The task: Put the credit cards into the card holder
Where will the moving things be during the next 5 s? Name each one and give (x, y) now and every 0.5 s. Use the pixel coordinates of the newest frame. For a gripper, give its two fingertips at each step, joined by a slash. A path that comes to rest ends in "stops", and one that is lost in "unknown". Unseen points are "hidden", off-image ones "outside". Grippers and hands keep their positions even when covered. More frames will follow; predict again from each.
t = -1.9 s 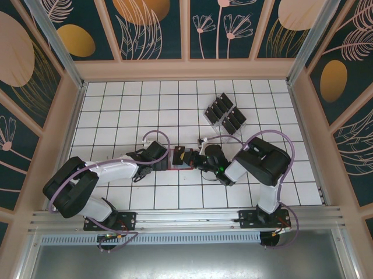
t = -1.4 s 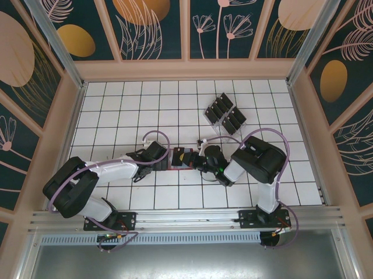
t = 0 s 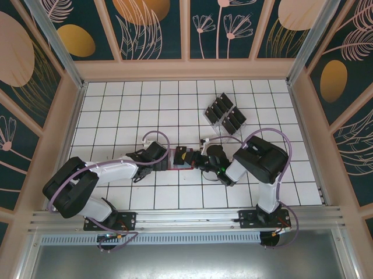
black credit card: (180, 156) (178, 157) (177, 158) (177, 159) (177, 159) (176, 159) (174, 159) (174, 158) (174, 158) stops
robot's left gripper: (142, 159)/(162, 160) (142, 159)/(162, 160) (142, 159)/(162, 160) (142, 159)/(162, 160) (142, 159)/(162, 160) (142, 159)/(162, 160) (142, 158)/(162, 159) (138, 152)/(158, 152) (134, 151)/(154, 149) stops
robot's right gripper: (184, 156)/(184, 156) (182, 157)/(182, 157) (180, 157)/(180, 157) (181, 159)/(181, 159) (180, 159)/(180, 159) (179, 159)/(179, 159) (175, 157)/(179, 158) (173, 154)/(179, 156) (172, 155)/(181, 156) (167, 155)/(177, 155) (169, 152)/(179, 152)

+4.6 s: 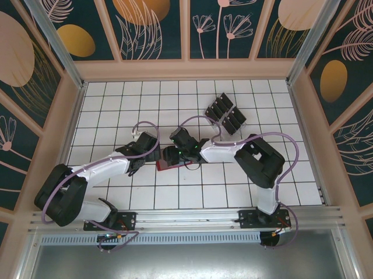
robot's left gripper: (134, 151)/(154, 150) (133, 151)/(154, 149) (132, 154)/(153, 153) (133, 156)/(153, 155) (133, 155)/(153, 155) (133, 155)/(153, 154) (131, 157)/(151, 156) (132, 159)/(152, 158) (132, 159)/(152, 158) (132, 159)/(152, 158) (133, 154)/(153, 153)
robot's right gripper: (167, 155)/(176, 155) (171, 150)/(180, 150) (174, 152)/(180, 152) (173, 154)/(178, 154) (170, 154)/(174, 154) (166, 152)/(171, 152) (170, 154)/(176, 154) (170, 156)/(176, 156) (167, 157)/(172, 157) (162, 159)/(170, 159) (166, 160)/(176, 161)

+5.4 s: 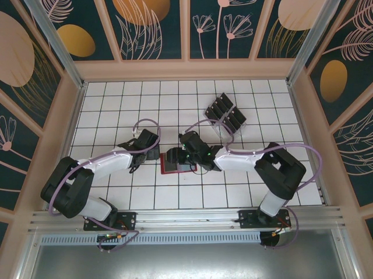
robot's left gripper: (133, 151)/(153, 150) (134, 159)/(154, 158) (136, 159)/(156, 158) (137, 159)/(156, 158) (137, 160)/(156, 159) (137, 160)/(156, 159) (137, 160)/(157, 159) (137, 160)/(157, 159) (137, 160)/(156, 159) (135, 152)/(155, 150) (139, 148)/(159, 145)
robot's right gripper: (169, 156)/(178, 156) (171, 158)/(176, 158) (173, 161)/(177, 162) (172, 164)/(176, 164) (173, 163)/(177, 163) (174, 164)/(179, 164) (173, 165)/(177, 165) (170, 164)/(174, 165) (168, 165)/(173, 165) (173, 149)/(181, 150) (179, 154)/(188, 154)

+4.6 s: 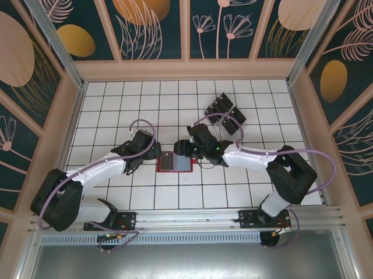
robot's left gripper: (135, 150)/(156, 148) (139, 147)/(159, 145) (142, 151)/(161, 149) (145, 159)/(165, 158) (149, 161)/(168, 161) (153, 163)/(172, 164) stops
robot's right gripper: (176, 148)/(184, 149) (179, 155)/(188, 155) (177, 156)/(186, 156) (174, 154)/(182, 155) (172, 154)/(180, 155) (171, 153)/(179, 155) (171, 153)/(179, 155) (174, 151)/(182, 153) (175, 150)/(183, 152) (175, 153)/(183, 155) (171, 151)/(179, 154)

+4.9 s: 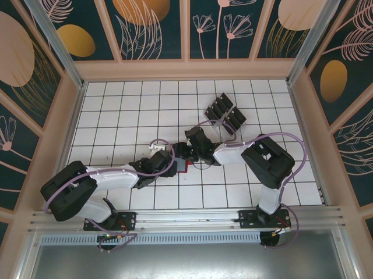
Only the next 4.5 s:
robot's left gripper: (153, 162)/(172, 164) (151, 160)/(171, 161) (147, 162)/(167, 162) (144, 164)/(164, 163) (144, 164)/(164, 164) (144, 164)/(164, 164) (144, 164)/(164, 163) (136, 154)/(156, 151) (131, 153)/(152, 148) (136, 151)/(156, 147)
robot's right gripper: (172, 152)/(180, 154) (171, 151)/(179, 154) (171, 151)/(179, 154) (173, 150)/(181, 153) (171, 153)/(179, 155) (170, 154)/(178, 156) (167, 152)/(175, 155) (161, 149)/(169, 152) (150, 151)/(158, 153) (156, 151)/(165, 153)

